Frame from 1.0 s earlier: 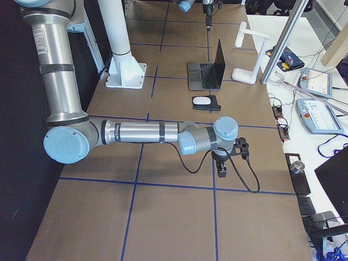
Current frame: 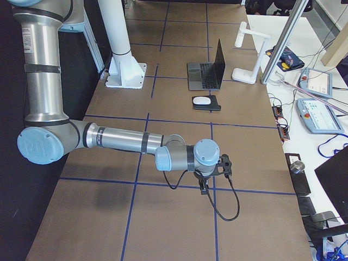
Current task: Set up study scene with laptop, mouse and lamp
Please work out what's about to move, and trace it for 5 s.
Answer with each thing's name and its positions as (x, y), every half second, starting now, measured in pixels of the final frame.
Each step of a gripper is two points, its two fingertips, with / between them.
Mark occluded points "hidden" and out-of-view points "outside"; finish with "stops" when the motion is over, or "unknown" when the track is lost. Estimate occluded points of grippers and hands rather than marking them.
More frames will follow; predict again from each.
robot's right gripper: (200, 169)/(203, 189) (196, 169)/(199, 188) (187, 171)/(191, 190) (183, 167)/(188, 186) (182, 169)/(188, 189) (182, 168)/(187, 188) (182, 166)/(187, 186) (182, 168)/(186, 188) (183, 168)/(185, 188) (186, 167)/(186, 187) (186, 165)/(188, 184)

